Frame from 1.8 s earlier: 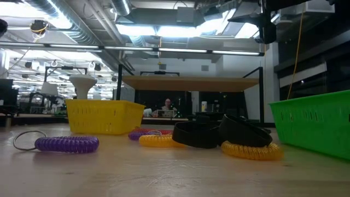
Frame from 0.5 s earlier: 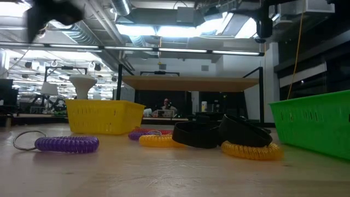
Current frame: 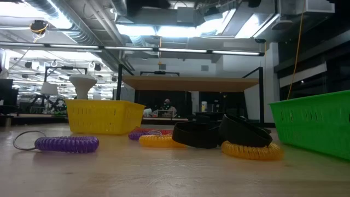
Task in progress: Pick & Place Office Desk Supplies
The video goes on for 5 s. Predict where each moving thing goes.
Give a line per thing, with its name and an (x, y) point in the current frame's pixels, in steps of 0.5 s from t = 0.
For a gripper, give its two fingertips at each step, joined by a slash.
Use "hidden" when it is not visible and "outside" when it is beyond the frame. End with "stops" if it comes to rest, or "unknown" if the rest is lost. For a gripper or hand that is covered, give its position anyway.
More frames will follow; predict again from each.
yellow printed packet: hidden hidden hidden hidden hidden hidden hidden hidden (182, 75) (121, 37) (85, 14)
robot's left gripper: (172, 2)/outside (224, 43)/(233, 30) (235, 69)/(236, 77) (232, 107)/(229, 120) (231, 119)/(227, 132) (234, 127)/(232, 140) (238, 121)/(238, 122) (234, 82)/(234, 82) (199, 53)/(199, 53) (136, 18)/(136, 18) outside

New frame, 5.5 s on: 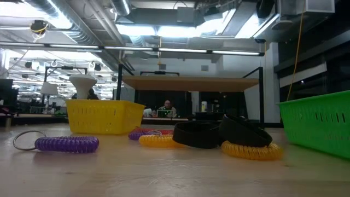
robot's left gripper: outside outside outside outside outside outside outside outside outside (92, 22)/(90, 5) (83, 24)/(80, 8)
robot's right gripper: outside outside outside outside outside outside outside (212, 29)/(218, 43) (201, 91)/(214, 98) (197, 97)/(213, 101) (202, 127)/(219, 130)

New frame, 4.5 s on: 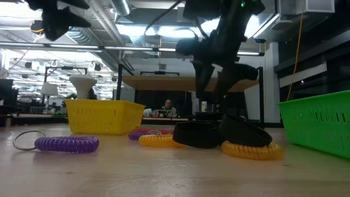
robot's left gripper: (92, 22)/(90, 5) (83, 24)/(80, 8) (83, 24)/(80, 8) (85, 25)/(83, 10) (86, 25)/(83, 10) (85, 24)/(81, 9) (85, 25)/(81, 9) (85, 25)/(81, 10) (85, 25)/(81, 9) (83, 30)/(80, 16) (84, 31)/(82, 17)
robot's right gripper: (197, 97)/(213, 101) (202, 127)/(219, 130) (198, 126)/(199, 127) (181, 34)/(181, 34) outside outside outside (272, 58)/(313, 76) (195, 49)/(207, 57) (197, 90)/(199, 91) (185, 116)/(189, 114)

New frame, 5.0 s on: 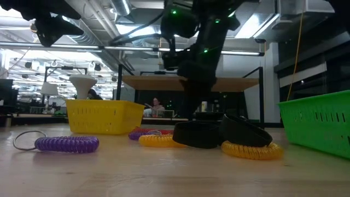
robot's right gripper: (185, 116)/(189, 114) (188, 115)/(193, 113) (192, 134)/(198, 131) (194, 132)/(195, 132) (196, 68)/(196, 68) (302, 27)/(302, 27) (340, 50)/(349, 51) (280, 41)/(317, 54) (211, 68)/(235, 79) (207, 105)/(228, 110) (202, 118)/(220, 121)

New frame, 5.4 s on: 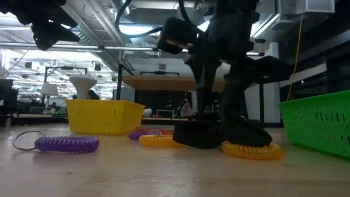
black wristband: (220, 133) (220, 133) (220, 118) (272, 62) (320, 76) hidden hidden hidden hidden hidden hidden
robot's right gripper: (200, 109)/(218, 114) (197, 137)/(214, 140) (189, 128)/(190, 128) (233, 52)/(233, 52) (327, 74)/(327, 74) (331, 94)/outside (244, 36)/(275, 52) (200, 49)/(212, 65) (191, 103)/(199, 113) (191, 127)/(200, 134) (192, 138)/(193, 139)

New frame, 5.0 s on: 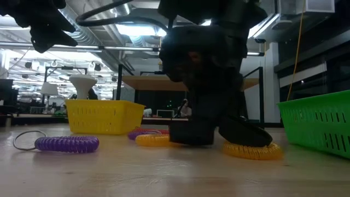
black wristband: (191, 132) (223, 51) (295, 24) hidden hidden hidden hidden hidden hidden hidden hidden
black wristband: (245, 131) (245, 131) (245, 131) (245, 131) (245, 131) (245, 131) (244, 130) (238, 124) (232, 118) (238, 103) (288, 54)
robot's left gripper: (78, 42)/(76, 30) (78, 42)/(77, 30) (78, 42)/(77, 30) (79, 42)/(77, 30) (79, 42)/(77, 30) (79, 42)/(77, 30) (78, 44)/(77, 32) (78, 45)/(77, 33) (78, 45)/(77, 33) (78, 45)/(77, 33) (76, 36)/(71, 20)
robot's right gripper: (192, 138)/(193, 139) (188, 48)/(189, 48) (316, 27)/(317, 27) outside outside (246, 32)/(268, 51) (216, 74)/(237, 91) (209, 113)/(229, 125) (214, 122)/(216, 123) (198, 89)/(199, 89) (255, 41)/(255, 41)

